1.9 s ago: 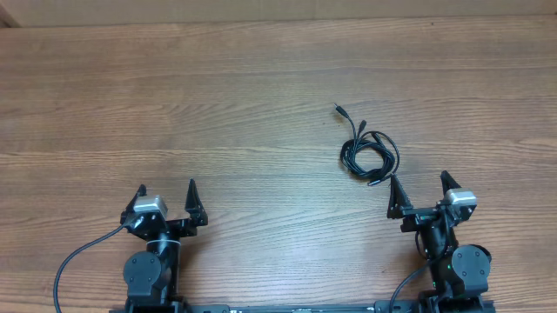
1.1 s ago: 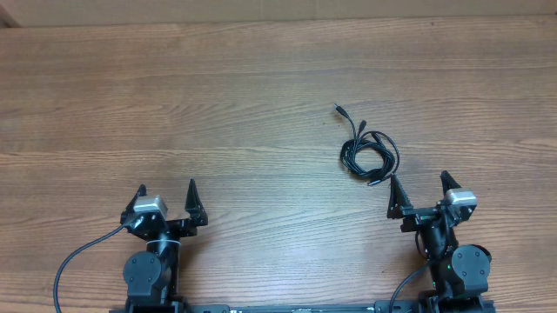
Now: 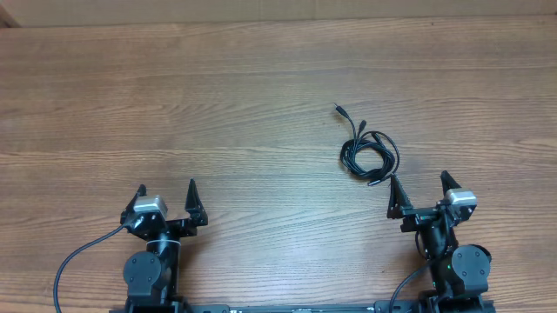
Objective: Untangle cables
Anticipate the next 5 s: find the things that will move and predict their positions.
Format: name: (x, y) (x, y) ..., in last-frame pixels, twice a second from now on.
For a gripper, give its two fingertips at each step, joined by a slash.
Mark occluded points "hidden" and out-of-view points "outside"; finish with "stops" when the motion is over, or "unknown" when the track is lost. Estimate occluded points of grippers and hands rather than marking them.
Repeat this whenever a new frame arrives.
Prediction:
robot's left gripper: (146, 186)/(191, 181) (146, 186)/(191, 181) (146, 186)/(191, 181) (143, 182)/(189, 177) (145, 178)/(193, 176) (133, 171)/(185, 170) (161, 141)/(209, 149) (215, 134)/(251, 146) (247, 139)/(285, 152) (264, 154)/(298, 162) (295, 143)/(330, 142)

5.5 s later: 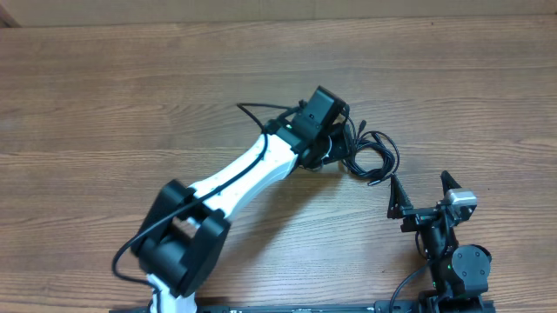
coiled black cable bundle: (367, 153) (340, 165) (312, 177) (290, 187) (290, 187) (293, 193) (299, 210) stops
robot's left gripper: (331, 153)/(353, 145) (350, 167)/(352, 166) (300, 164)/(300, 164) (268, 171)/(312, 169) (252, 157)/(285, 181) (269, 185)/(281, 200) (280, 201)/(282, 203) (264, 195)/(297, 215) (262, 190)/(299, 205) (237, 162)/(283, 175) (223, 187)/(268, 189)

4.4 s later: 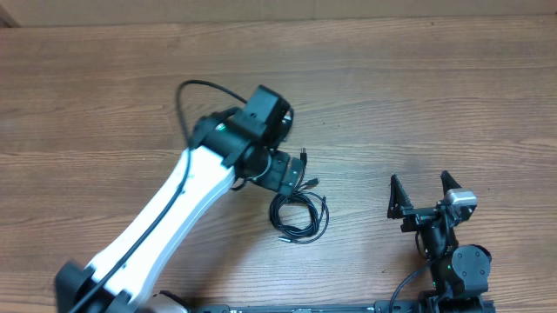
robot's left gripper: (246, 165)/(290, 179) (221, 182)/(268, 185) (233, 190)/(277, 190) (234, 188)/(278, 188) (234, 188)/(278, 187) (235, 187)/(278, 187) (235, 187)/(278, 187) (235, 187)/(278, 187) (235, 187)/(279, 187) (248, 185)/(281, 183) (255, 225)/(283, 211)
robot's right gripper: (396, 176)/(442, 172) (396, 176)/(442, 172) (392, 177)/(436, 171) (380, 184)/(389, 185) (378, 179)/(391, 190) (357, 151)/(375, 165) (344, 160)/(361, 180) (345, 165)/(364, 187) (348, 171)/(372, 196) (341, 182)/(367, 209) (343, 180)/(369, 207)

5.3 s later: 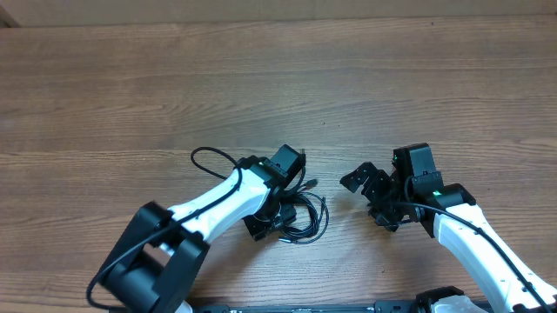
coiled black cable bundle: (299, 210) (293, 210) (283, 185) (278, 185) (279, 178) (281, 179) (279, 184) (282, 179) (292, 171) (289, 162) (279, 169)
robot's left gripper: (265, 234)/(283, 224) (268, 220)/(269, 220) (255, 193)/(256, 193) (248, 188)/(250, 189) (249, 188)/(250, 187) (256, 192)/(258, 192) (248, 191)/(249, 190) (255, 187)/(256, 186) (261, 181)/(262, 181) (261, 171)/(262, 171) (250, 173)/(251, 172)
robot's right gripper: (344, 183)/(370, 210) (342, 184)/(367, 212) (340, 192)/(360, 212) (304, 197)/(316, 199) (285, 203)/(297, 202) (293, 186)/(294, 186) (286, 198)/(286, 198) (291, 192)/(291, 192) (316, 184)/(319, 185) (326, 184)/(335, 189) (320, 188)/(329, 193)

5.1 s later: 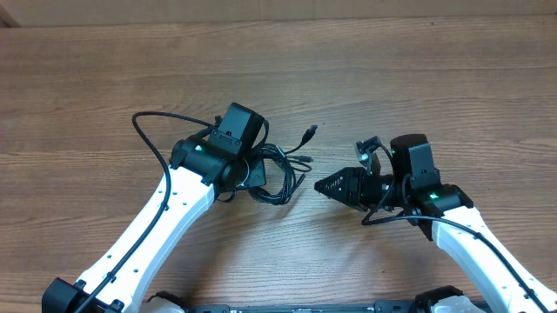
coiled black cable bundle: (278, 170) (271, 175) (275, 176) (278, 176) (283, 176) (290, 180) (289, 190) (283, 201) (289, 191) (297, 176) (289, 182)
robot's left gripper: (247, 174)/(248, 174) (242, 179)/(243, 179) (246, 182)/(248, 182) (253, 182)/(254, 182) (250, 180)/(251, 179) (265, 188)/(266, 188) (271, 189)/(273, 189) (267, 184)/(269, 184) (256, 187)/(257, 186) (268, 173)/(269, 173) (258, 177)/(259, 177)
robot's right gripper: (317, 187)/(326, 191) (288, 183)/(293, 179) (296, 174)/(308, 174) (323, 173)/(341, 178) (303, 180)/(317, 176) (297, 180)/(304, 177) (304, 188)/(304, 188) (285, 213)/(285, 213) (315, 195)/(315, 195) (329, 188)/(331, 189) (315, 182)/(347, 203)

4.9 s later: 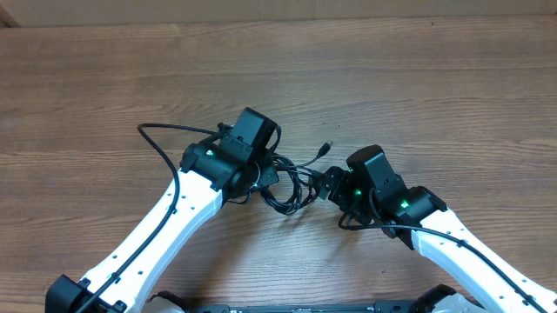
coiled black cable bundle: (290, 182) (286, 184) (284, 185) (284, 185) (284, 186) (283, 187) (283, 185) (285, 181) (290, 174) (291, 170) (271, 179)
robot's left gripper: (259, 176)/(260, 176) (257, 179)/(258, 178) (257, 179)/(258, 179) (257, 179)/(258, 179) (257, 179)/(258, 179) (257, 180)/(258, 179) (257, 180)/(258, 180) (261, 167)/(261, 167) (264, 159)/(265, 159) (265, 159)/(266, 159) (257, 155)/(258, 156)
robot's right gripper: (317, 184)/(344, 202) (315, 182)/(347, 203) (315, 182)/(347, 203) (314, 182)/(347, 203) (314, 182)/(347, 203) (313, 180)/(345, 201) (301, 184)/(331, 203) (308, 179)/(337, 192) (333, 182)/(364, 192) (309, 180)/(329, 190) (299, 189)/(320, 182)

